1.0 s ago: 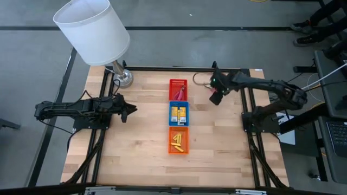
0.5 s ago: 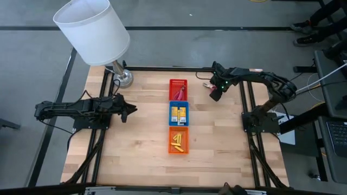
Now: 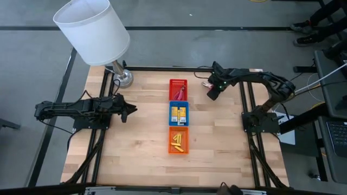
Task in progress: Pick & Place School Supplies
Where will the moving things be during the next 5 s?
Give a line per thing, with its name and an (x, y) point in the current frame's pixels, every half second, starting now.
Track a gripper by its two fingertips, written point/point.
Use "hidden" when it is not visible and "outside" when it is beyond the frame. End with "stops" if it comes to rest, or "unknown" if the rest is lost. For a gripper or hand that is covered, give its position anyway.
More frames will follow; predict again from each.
pink-handled pliers: (210, 86) (199, 87) (188, 90) (182, 94) (182, 93) (180, 92) (177, 92) (175, 93) stops
robot's right gripper: (213, 92)/(214, 91) (201, 93)/(202, 93) (184, 96)/(185, 96) (179, 98)/(180, 98) (177, 94)/(179, 94) (176, 90)/(177, 91) (172, 90)/(175, 91) (171, 89)/(174, 89) (183, 108)/(184, 105) (193, 109)/(193, 106) (205, 115)/(205, 113)

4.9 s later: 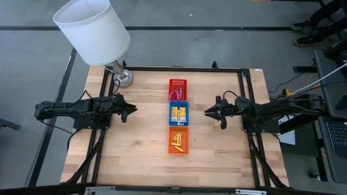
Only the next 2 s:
robot's right gripper: (204, 114)/(204, 112) (210, 121)/(209, 119) (214, 118)/(214, 116) (219, 113)/(219, 111) (218, 114)/(218, 111)

